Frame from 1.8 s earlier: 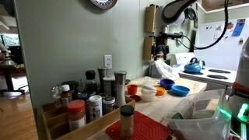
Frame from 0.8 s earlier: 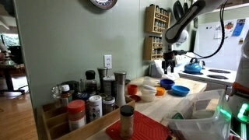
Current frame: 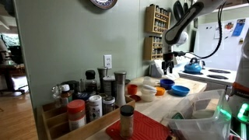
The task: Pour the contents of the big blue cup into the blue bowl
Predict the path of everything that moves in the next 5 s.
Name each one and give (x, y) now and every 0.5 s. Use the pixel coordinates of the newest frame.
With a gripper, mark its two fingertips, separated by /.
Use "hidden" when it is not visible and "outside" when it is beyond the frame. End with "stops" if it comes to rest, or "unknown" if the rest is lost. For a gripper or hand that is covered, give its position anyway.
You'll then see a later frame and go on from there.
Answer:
big dark blue cup: (167, 84) (167, 84) (167, 84) (167, 84) (167, 84) (172, 78) (176, 73) (179, 73) (182, 73) (184, 74) (185, 75)
gripper: (171, 73)/(166, 75) (170, 76)/(166, 78) (170, 80)/(167, 82) (170, 82)/(169, 83) (169, 82)/(169, 82) (172, 76)/(171, 76) (178, 69)/(178, 70) (180, 69)/(180, 69) (180, 69)/(180, 70) (182, 69)/(183, 69) (182, 70)/(183, 71)

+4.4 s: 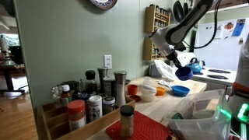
big dark blue cup: (184, 73) (185, 75) (186, 76) (187, 75) (188, 73) (188, 71) (188, 69) (187, 67) (186, 64) (185, 64) (183, 66)
gripper: (182, 69)/(182, 69) (182, 70)/(183, 70) (183, 71)/(183, 71) (183, 70)/(183, 70) (183, 68)/(184, 69) (184, 67)/(184, 67) (184, 63)/(184, 63) (183, 60)/(183, 60) (181, 57)/(181, 58) (178, 57)/(179, 58) (178, 58)/(178, 59)

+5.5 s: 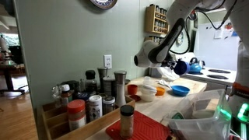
big dark blue cup: (182, 68) (181, 73) (174, 77) (167, 78) (166, 80) (165, 81) (163, 82) (161, 83) stops
gripper: (177, 62)/(178, 63) (179, 68)/(179, 68) (174, 72)/(174, 73) (169, 74)/(169, 75) (169, 77)/(168, 77) (168, 78)/(167, 78) (167, 80)/(167, 80) (166, 81)/(166, 82) (167, 81)/(165, 82) (167, 77)/(161, 78) (165, 66)/(160, 68)

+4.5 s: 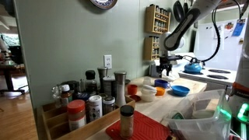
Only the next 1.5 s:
gripper: (167, 76)/(161, 77) (165, 66)/(160, 68) (169, 61)/(166, 62) (170, 60)/(167, 60)

